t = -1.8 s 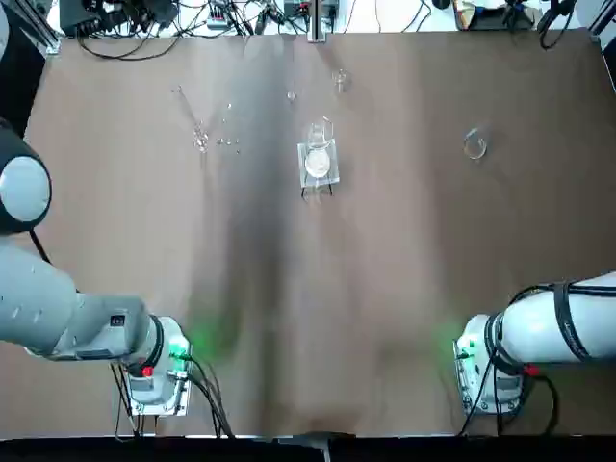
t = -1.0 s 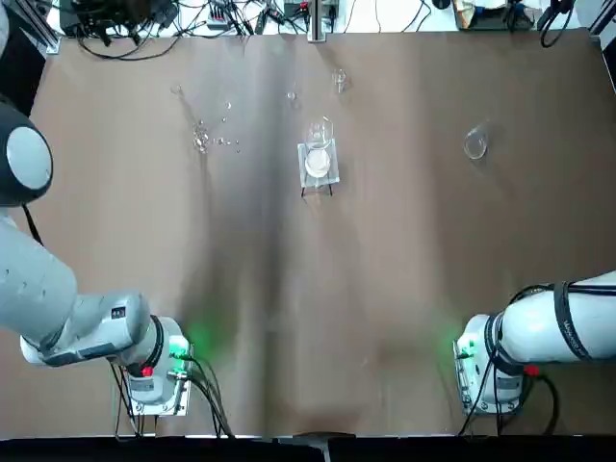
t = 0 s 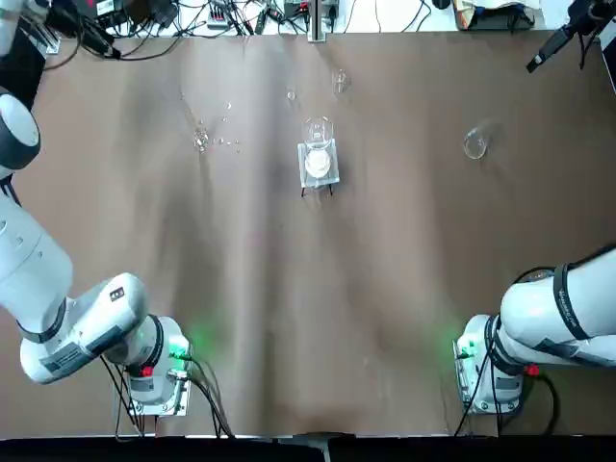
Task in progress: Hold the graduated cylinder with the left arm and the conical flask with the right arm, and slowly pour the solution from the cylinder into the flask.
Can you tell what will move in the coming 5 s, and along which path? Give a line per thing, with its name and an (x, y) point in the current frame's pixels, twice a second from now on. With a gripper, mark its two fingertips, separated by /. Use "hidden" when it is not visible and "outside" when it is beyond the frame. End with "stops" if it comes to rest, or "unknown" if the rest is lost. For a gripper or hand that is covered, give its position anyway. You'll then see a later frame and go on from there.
clear graduated cylinder: (191, 117) (191, 117) (191, 117) (191, 117) (191, 117) (191, 117) (191, 117) (191, 117) (192, 117) (191, 113) (191, 97)
left gripper: (116, 58)/(120, 55) (139, 84)/(145, 72) (162, 111)/(170, 89) (170, 120)/(178, 95) (175, 125)/(184, 100) (183, 126)/(192, 100) (186, 124)/(193, 99) (192, 121)/(196, 105) (193, 118)/(196, 107) (194, 115)/(197, 105) (195, 98)/(198, 87)
right gripper: (528, 71)/(531, 67) (524, 69)/(529, 79) (519, 67)/(528, 90) (517, 73)/(525, 99) (515, 80)/(522, 109) (508, 85)/(514, 114) (501, 91)/(506, 121) (497, 98)/(501, 128) (493, 103)/(496, 134) stops

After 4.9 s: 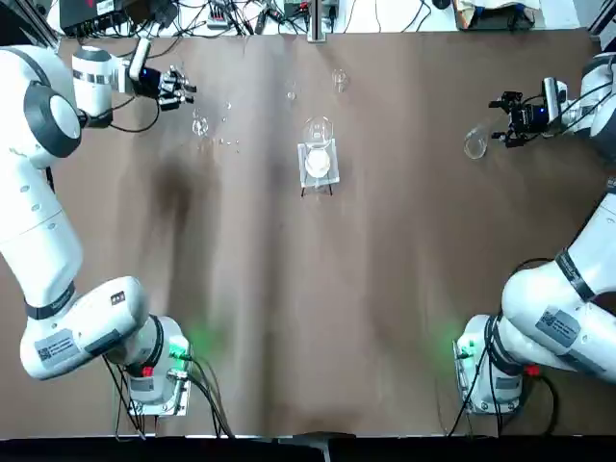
clear graduated cylinder: (190, 100) (201, 76) (219, 63) (245, 67) (263, 79) (270, 90) (270, 93) (270, 98) (272, 101) stops
left gripper: (193, 101)/(196, 90) (207, 80)/(210, 69) (226, 70)/(230, 59) (250, 77)/(255, 66) (267, 90)/(272, 79) (274, 102)/(279, 90) (274, 106)/(279, 93) (274, 111)/(279, 99) (277, 115)/(281, 103) (279, 118)/(283, 106) (280, 120)/(284, 107)
right gripper: (489, 105)/(492, 136) (487, 108)/(490, 137) (484, 111)/(488, 138) (483, 114)/(486, 138) (482, 115)/(486, 137) (482, 116)/(485, 135) (481, 117)/(483, 133) (480, 112)/(482, 125) (481, 113)/(483, 125) stops

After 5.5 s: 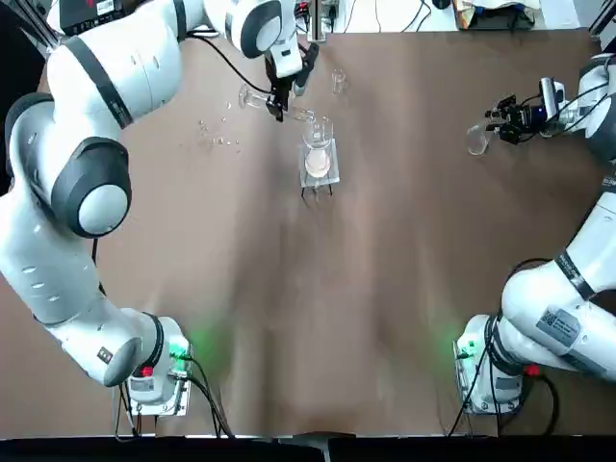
clear graduated cylinder: (276, 106) (277, 106) (276, 105) (275, 104) (275, 104) (275, 105) (275, 105) (274, 105) (274, 105) (273, 101) (266, 86)
clear conical flask: (480, 137) (480, 137) (480, 137) (485, 128) (493, 114) (500, 98) (500, 82) (500, 68) (490, 59) (477, 51) (460, 47)
left gripper: (281, 121)/(285, 109) (281, 122)/(285, 109) (280, 120)/(284, 108) (279, 119)/(284, 108) (279, 121)/(283, 109) (278, 122)/(283, 110) (278, 121)/(283, 110) (276, 121)/(282, 110) (278, 122)/(283, 111) (277, 118)/(282, 106) (270, 101)/(274, 88)
right gripper: (484, 115)/(486, 128) (483, 115)/(485, 129) (483, 115)/(485, 128) (488, 107)/(490, 119) (494, 92)/(497, 104) (499, 75)/(502, 88) (496, 58)/(500, 72) (493, 44)/(497, 57) (480, 33)/(486, 46) (464, 26)/(470, 40) (445, 23)/(450, 37)

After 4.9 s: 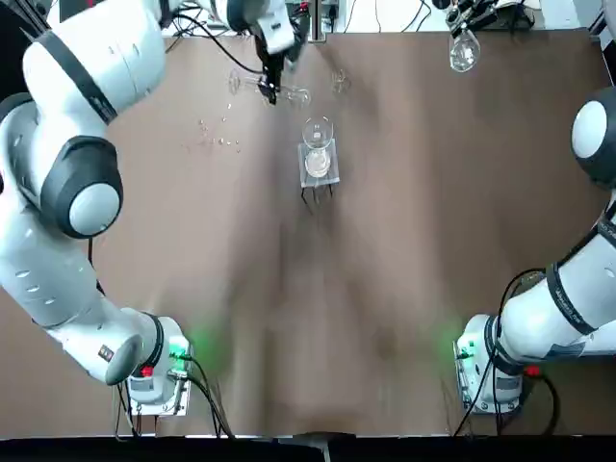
clear graduated cylinder: (269, 90) (246, 68) (213, 60) (194, 77) (191, 95) (192, 108) (192, 113) (192, 117) stops
clear conical flask: (462, 46) (444, 54) (421, 66) (403, 80) (389, 85) (377, 89) (367, 98) (363, 106) (359, 110) (356, 112) (353, 112)
left gripper: (273, 104)/(277, 91) (251, 81)/(255, 69) (220, 72)/(225, 61) (201, 86)/(206, 74) (195, 100)/(200, 89) (195, 113)/(200, 101) (196, 119)/(200, 107) (196, 121)/(200, 110) (192, 125)/(199, 104) (183, 126)/(192, 98) (167, 112)/(175, 84)
right gripper: (448, 22)/(453, 36) (425, 32)/(429, 46) (397, 50)/(402, 63) (377, 67)/(381, 82) (364, 75)/(368, 89) (352, 82)/(355, 95) (344, 95)/(346, 108) (339, 106)/(340, 118) (336, 111)/(337, 124) (334, 115)/(335, 127) (332, 116)/(334, 128)

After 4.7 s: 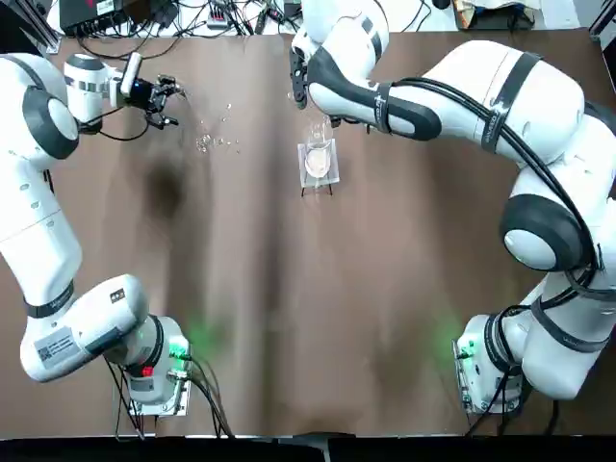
clear conical flask: (355, 113) (351, 112) (350, 112) (353, 110) (357, 109) (360, 106) (368, 88) (395, 60) (434, 44) (471, 46) (488, 75)
left gripper: (178, 123)/(185, 95) (157, 102)/(166, 74) (156, 71)/(166, 44) (169, 65)/(177, 46) (185, 62)/(190, 53) (192, 60)/(182, 51) (185, 54)/(159, 45) (180, 49)/(148, 44) (177, 47)/(144, 45) (173, 43)/(138, 41) (169, 40)/(133, 37)
right gripper: (333, 115)/(335, 127) (330, 117)/(334, 129) (330, 117)/(334, 129) (333, 114)/(336, 125) (336, 109)/(339, 121) (338, 106)/(340, 118) (345, 87)/(346, 100) (369, 53)/(372, 66) (410, 29)/(414, 42) (450, 28)/(456, 40) (475, 54)/(478, 67)

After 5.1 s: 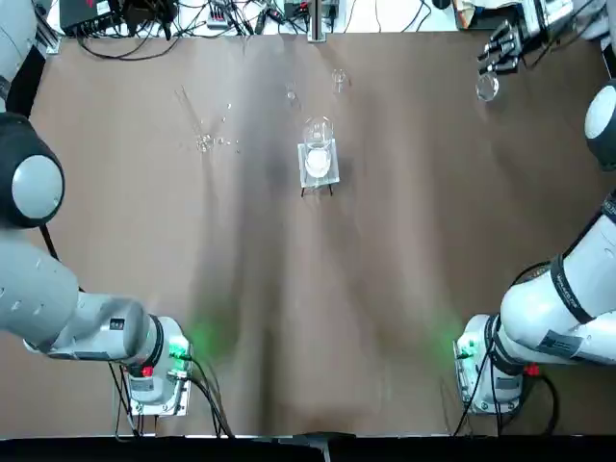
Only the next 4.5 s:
clear conical flask: (489, 81) (490, 121) (475, 143) stops
right gripper: (477, 59)/(479, 72) (482, 97)/(483, 110) (472, 119)/(474, 133) (472, 116)/(474, 135) (480, 107)/(483, 129) (501, 89)/(505, 109) (514, 70)/(521, 88) (506, 52)/(517, 66) (498, 33)/(513, 43) (493, 21)/(510, 28)

